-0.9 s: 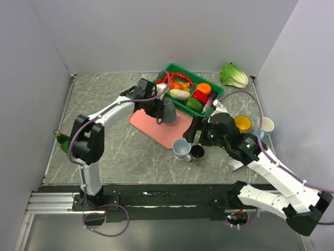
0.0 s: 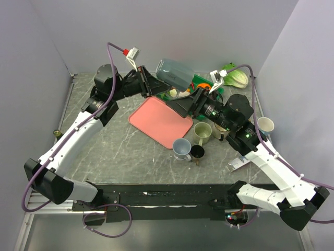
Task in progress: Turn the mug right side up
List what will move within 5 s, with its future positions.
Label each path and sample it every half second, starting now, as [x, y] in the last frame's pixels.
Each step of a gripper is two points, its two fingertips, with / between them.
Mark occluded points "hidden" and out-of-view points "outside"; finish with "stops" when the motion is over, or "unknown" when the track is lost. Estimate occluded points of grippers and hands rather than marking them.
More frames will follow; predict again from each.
grey-blue mug with white inside: [175, 76] [176, 72] [175, 70] [174, 70] [185, 79] [222, 92] [226, 132] [218, 146] stops
robot's left gripper: [171, 87]/[171, 87] [172, 84]/[172, 84] [173, 84]/[173, 84] [172, 84]/[172, 84] [169, 89]/[176, 91] [152, 87]/[166, 89] [150, 88]/[166, 90] [150, 90]/[166, 92] [150, 91]/[165, 92] [149, 90]/[165, 92] [137, 93]/[154, 93]
robot's right gripper: [167, 101]/[175, 99] [170, 93]/[174, 92] [171, 89]/[174, 89] [171, 87]/[171, 88] [181, 94]/[182, 95] [219, 105]/[221, 106] [225, 147]/[228, 147] [218, 156]/[220, 157] [216, 159]/[219, 160] [209, 156]/[222, 160] [220, 131]/[239, 138]

